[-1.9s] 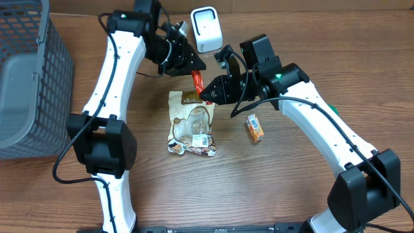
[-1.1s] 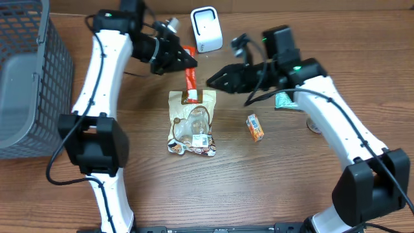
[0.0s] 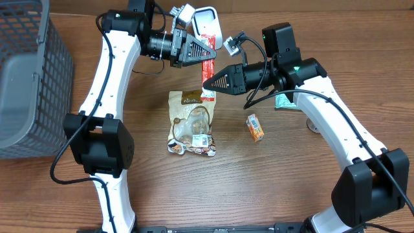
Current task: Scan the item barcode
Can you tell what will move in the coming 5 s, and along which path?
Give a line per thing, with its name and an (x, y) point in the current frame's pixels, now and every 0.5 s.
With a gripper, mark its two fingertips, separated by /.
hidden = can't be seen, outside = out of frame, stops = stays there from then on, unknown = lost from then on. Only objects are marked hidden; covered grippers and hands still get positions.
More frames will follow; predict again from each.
red stick packet: (208, 67) (224, 68) (241, 56) hidden hidden (224, 17) (221, 23) (220, 25) (227, 37) (246, 60) (265, 84)
robot's left gripper: (215, 54)/(215, 54) (188, 47)/(204, 41) (117, 62)/(148, 55) (113, 62)/(143, 56) stops
robot's right gripper: (206, 86)/(207, 86) (222, 85)/(222, 85) (243, 73)/(243, 73) (256, 22)/(256, 22) (245, 21)/(245, 21) (239, 25)/(239, 25) (236, 29)/(236, 29) (229, 30)/(229, 30) (229, 31)/(229, 31) (261, 68)/(261, 68) (276, 105)/(276, 105)

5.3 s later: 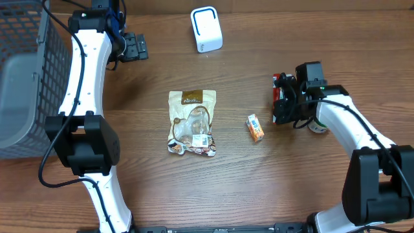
red stick packet: (277, 98) (270, 109) (270, 109) (270, 109) (270, 109) (270, 109) (270, 109) (270, 109) (270, 109) hidden hidden
small orange packet: (255, 127) (255, 127) (247, 131) (243, 133) (243, 133) (245, 128) (251, 82) (245, 32) (231, 3) (217, 9) hidden
robot's right gripper: (275, 113)/(276, 113) (274, 113)/(280, 112) (247, 131)/(253, 131) (247, 131)/(254, 130) (246, 132)/(253, 130) (249, 132)/(249, 132) (255, 88)/(255, 88) (267, 10)/(267, 10) (235, 4)/(235, 4) (212, 15)/(212, 15) (214, 18)/(214, 18)

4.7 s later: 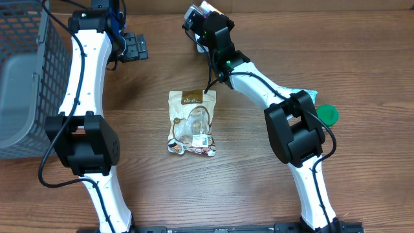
small orange packet: (211, 11) hidden hidden hidden hidden (292, 122) stops
robot's right gripper: (213, 15)/(213, 15) (213, 23)/(213, 23) (223, 16)/(223, 16) (279, 82)/(279, 82) (286, 105)/(298, 104) (231, 112)/(256, 115) (226, 113)/(251, 117) (226, 113)/(251, 117) (226, 113)/(251, 117) (222, 104)/(247, 107) (205, 109)/(211, 108)

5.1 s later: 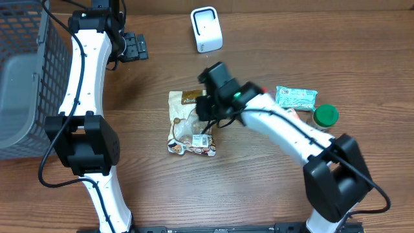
beige snack pouch: (192, 123) (192, 123) (197, 126) (204, 130) (204, 130) (204, 130) (204, 130) (204, 130) (204, 130) (204, 130) (205, 137)
robot's left gripper: (112, 62)/(143, 56) (112, 62)/(143, 56) (112, 62)/(143, 56) (112, 62)/(143, 56) (112, 53)/(143, 47) (144, 90)/(160, 84) (190, 123)/(190, 123) (180, 116)/(180, 116) (177, 132)/(177, 132) (179, 138)/(184, 137) (168, 134)/(178, 131)
robot's right gripper: (197, 111)/(203, 110) (181, 93)/(186, 92) (208, 113)/(208, 113) (208, 122)/(221, 121) (225, 116)/(243, 116) (225, 118)/(244, 118) (226, 121)/(246, 121) (227, 123)/(246, 123) (226, 122)/(246, 122) (223, 119)/(244, 120) (220, 119)/(245, 119)

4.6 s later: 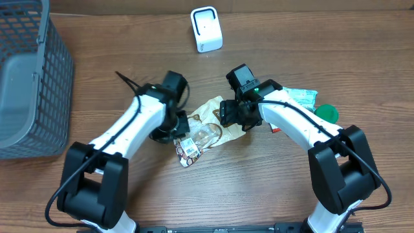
beige snack pouch: (204, 130) (205, 139) (205, 148) (206, 154) (206, 154) (198, 155) (192, 156) (192, 153) (194, 150) (202, 119) (204, 33)
robot's left gripper: (174, 138)/(180, 137) (168, 133)/(178, 130) (168, 138)/(179, 135) (160, 136)/(183, 131) (168, 149)/(191, 146) (171, 149)/(192, 146) (173, 147)/(192, 144) (135, 108)/(163, 100) (122, 108)/(152, 100) stops
robot's right gripper: (222, 119)/(244, 119) (219, 119)/(246, 119) (216, 121)/(243, 120) (219, 127)/(246, 127) (223, 144)/(251, 145) (204, 153)/(223, 157) (204, 153)/(213, 154) (207, 153)/(212, 153) (207, 153)/(212, 153) (218, 117)/(223, 116) (223, 32)/(230, 28)

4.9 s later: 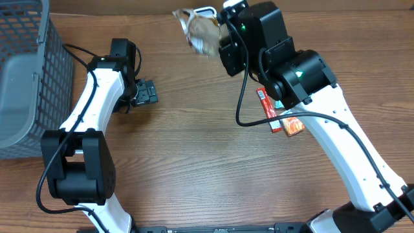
beige snack pouch: (204, 34) (207, 30) (210, 27) (212, 25) (215, 26) (239, 55) (267, 94) (258, 106) (243, 109) stops
robot's right gripper: (225, 42)/(231, 39) (216, 15)/(221, 11) (214, 11)/(219, 7) (214, 21)/(218, 18) (216, 25)/(220, 21) (260, 31)/(267, 29) (273, 96)/(279, 97) (266, 100)/(296, 100) stops

